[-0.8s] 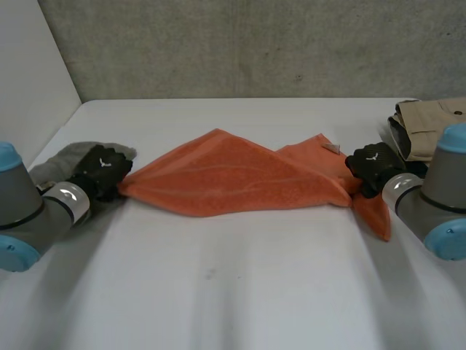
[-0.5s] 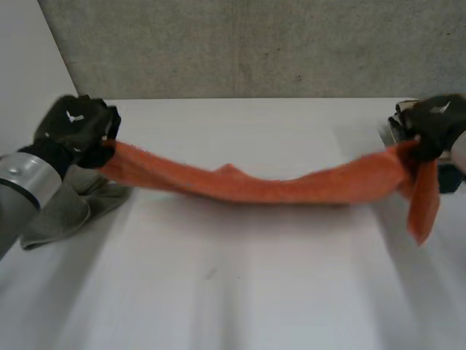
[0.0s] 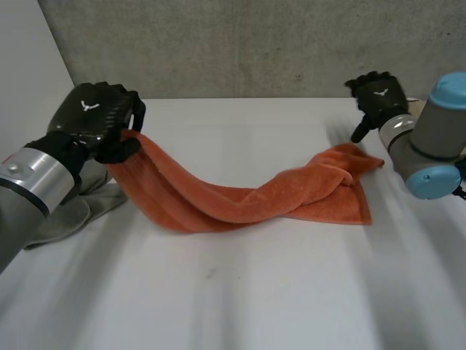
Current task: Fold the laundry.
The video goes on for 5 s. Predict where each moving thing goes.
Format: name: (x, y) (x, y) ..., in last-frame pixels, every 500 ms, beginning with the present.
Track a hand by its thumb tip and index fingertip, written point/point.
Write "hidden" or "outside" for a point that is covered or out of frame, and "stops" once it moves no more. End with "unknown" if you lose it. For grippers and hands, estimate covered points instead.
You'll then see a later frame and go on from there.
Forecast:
orange towel: (237, 191) (221, 169) (210, 152) (206, 182) (206, 184) (206, 181) (200, 173) (258, 93) (251, 179) (251, 179) (255, 217)
left black-gloved robot hand: (137, 144)/(135, 130) (153, 84)/(150, 65) (156, 43)/(152, 22) (136, 92)/(133, 75) (136, 90)/(132, 73) (133, 90)/(129, 73) (127, 88)/(123, 71) (124, 100)/(119, 84) (140, 219)/(143, 198) (121, 224)/(131, 191) (104, 257)/(115, 235)
right black-gloved robot hand: (354, 140)/(352, 93) (341, 222)/(333, 183) (326, 230)/(320, 200) (359, 194)/(355, 178) (336, 225)/(325, 197) (328, 221)/(319, 192) (336, 168)/(332, 147) (374, 110)/(372, 94) (374, 219)/(366, 203) (376, 211)/(371, 195) (425, 257)/(402, 241)

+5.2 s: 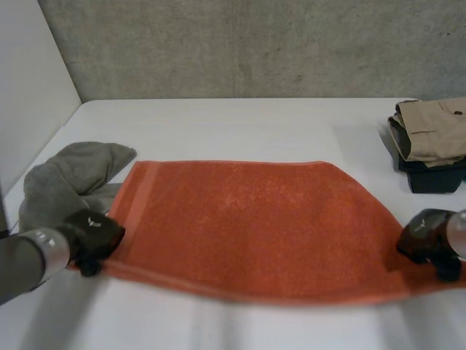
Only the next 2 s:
orange towel: (256, 232) (251, 11) (246, 167) (253, 165) (255, 165)
left black-gloved robot hand: (97, 270)/(109, 252) outside (108, 179)/(108, 166) (99, 167)/(98, 155) (98, 162)/(95, 151)
right black-gloved robot hand: (444, 276)/(415, 260) outside (372, 200)/(363, 184) (388, 222)/(373, 195) (387, 216)/(374, 196)

